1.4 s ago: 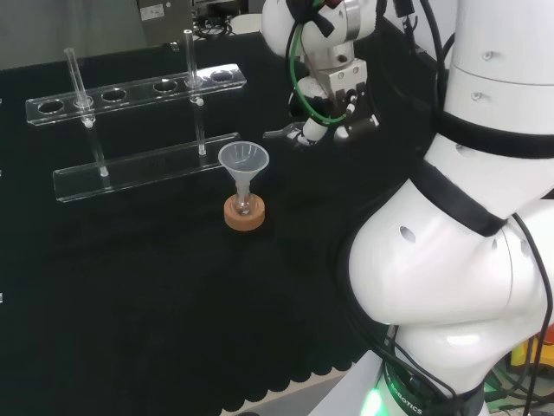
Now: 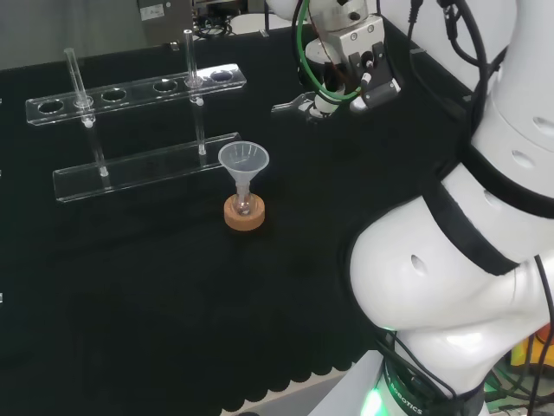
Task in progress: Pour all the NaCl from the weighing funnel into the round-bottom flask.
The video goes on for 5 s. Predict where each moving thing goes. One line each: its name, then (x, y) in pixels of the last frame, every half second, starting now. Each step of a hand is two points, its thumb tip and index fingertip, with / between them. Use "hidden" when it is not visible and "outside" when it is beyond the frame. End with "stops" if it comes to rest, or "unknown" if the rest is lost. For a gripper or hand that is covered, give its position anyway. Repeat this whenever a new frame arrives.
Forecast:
clear glass weighing funnel: (300, 107) (295, 116) (290, 125) (286, 132) (283, 135) (280, 136) (280, 136) (279, 136) (278, 135) stops
five-fingered robot hand: (314, 114)/(311, 100) (311, 122)/(305, 109) (307, 131)/(300, 118) (303, 137)/(296, 124) (299, 140)/(293, 126) (296, 141)/(290, 127) (294, 141)/(288, 126) (292, 139)/(287, 125) (292, 137)/(286, 123) stops

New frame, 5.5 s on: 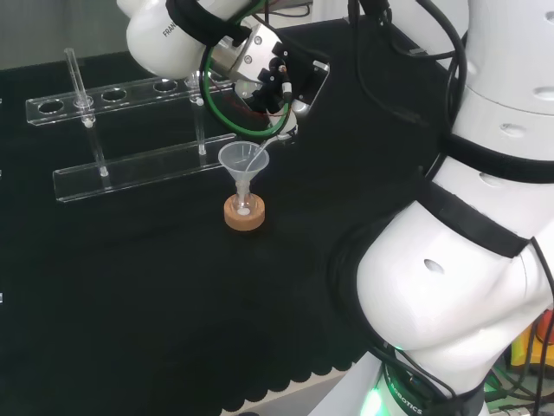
clear glass weighing funnel: (274, 135) (272, 134) (270, 134) (265, 133) (263, 131) stops
five-fingered robot hand: (287, 133)/(280, 120) (284, 133)/(279, 119) (279, 132)/(277, 118) (272, 132)/(273, 117) (266, 132)/(270, 117) (263, 130)/(269, 116) (262, 130)/(269, 115) (260, 130)/(267, 116) (258, 130)/(265, 116) stops

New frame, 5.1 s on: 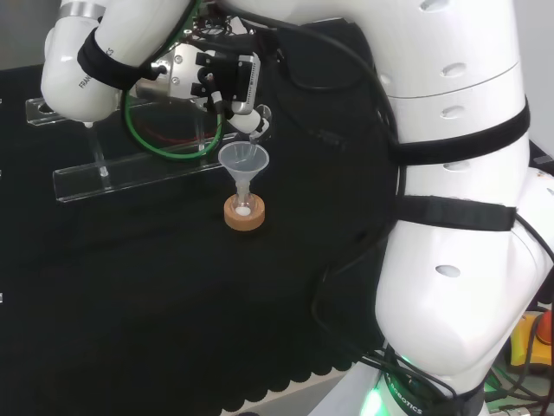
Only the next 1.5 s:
clear glass weighing funnel: (261, 127) (264, 122) (267, 120) (270, 118)
five-fingered robot hand: (255, 128)/(263, 114) (261, 122)/(270, 108) (268, 118)/(274, 105) (275, 114)/(277, 101)

